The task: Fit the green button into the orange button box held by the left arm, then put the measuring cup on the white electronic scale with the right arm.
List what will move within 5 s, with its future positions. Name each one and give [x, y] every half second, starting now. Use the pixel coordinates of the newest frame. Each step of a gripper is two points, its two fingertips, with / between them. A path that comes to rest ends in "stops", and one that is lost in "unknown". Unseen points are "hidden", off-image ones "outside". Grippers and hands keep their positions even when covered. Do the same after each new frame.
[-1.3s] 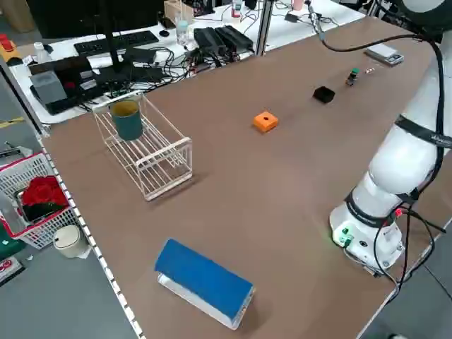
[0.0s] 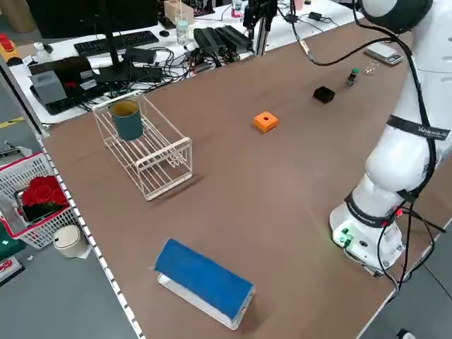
green push button: [352, 77] [352, 77] [352, 77] [352, 77] [352, 77] [351, 77] [351, 77] [338, 69] [332, 76] [326, 82] [325, 85]
left gripper: [251, 39]/[268, 31] [254, 64]/[270, 56] [257, 90]/[271, 81] [261, 115]/[273, 106] [260, 117]/[273, 108] [259, 118]/[273, 109] [258, 119]/[273, 111] [258, 120]/[273, 112] [259, 122]/[273, 114] stops
right gripper: outside outside outside [348, 75]/[356, 78] [348, 75]/[355, 78] [348, 75]/[355, 78] [347, 75]/[355, 78] [334, 69]/[341, 71] [329, 75]/[335, 77] [323, 81]/[330, 83] [322, 83]/[329, 86]

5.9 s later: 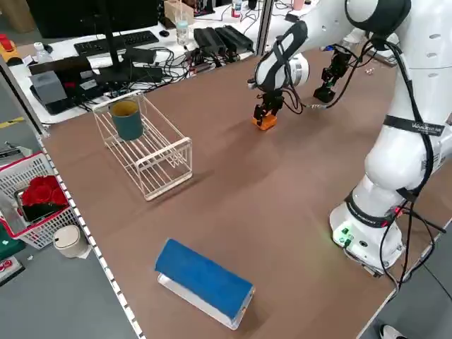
orange button box: [264, 121] [276, 100] [288, 80] [300, 65] [315, 71] [330, 77] [329, 78] [328, 79] [327, 81] stops
left gripper: [259, 125]/[273, 116] [271, 105]/[285, 95] [283, 85]/[297, 75] [296, 70]/[309, 60] [311, 75]/[323, 66] [327, 81]/[338, 71] [326, 82]/[337, 72] [325, 83]/[336, 74] [325, 84]/[335, 76] stops
right gripper: [323, 85]/[331, 88] [332, 68]/[342, 69] [340, 51]/[353, 50] [347, 37]/[362, 35] outside outside outside outside [368, 59]/[377, 61] [367, 60]/[376, 62] [366, 62]/[375, 64]

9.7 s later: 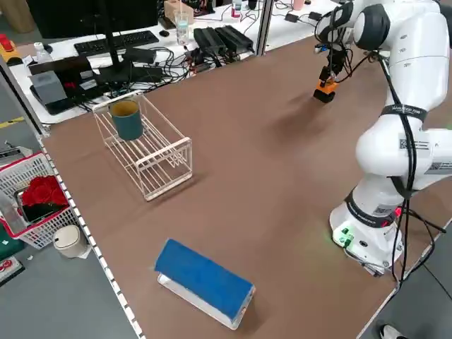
left gripper: [322, 87]/[334, 78] [322, 86]/[334, 78] [321, 86]/[334, 77] [321, 85]/[334, 77] [322, 83]/[332, 76] [323, 80]/[331, 75] [324, 78]/[329, 74] [326, 78]/[331, 75] [328, 79]/[331, 76] stops

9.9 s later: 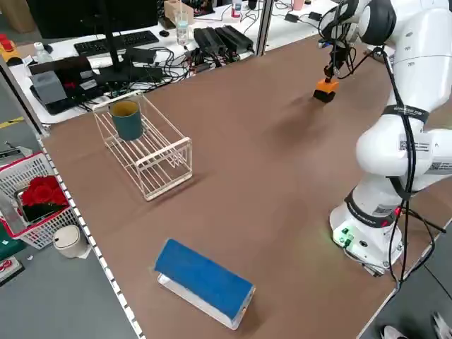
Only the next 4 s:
left gripper: [327, 83]/[331, 80] [327, 82]/[330, 79] [326, 82]/[330, 79] [326, 76]/[330, 73] [326, 69]/[329, 66] outside outside outside outside

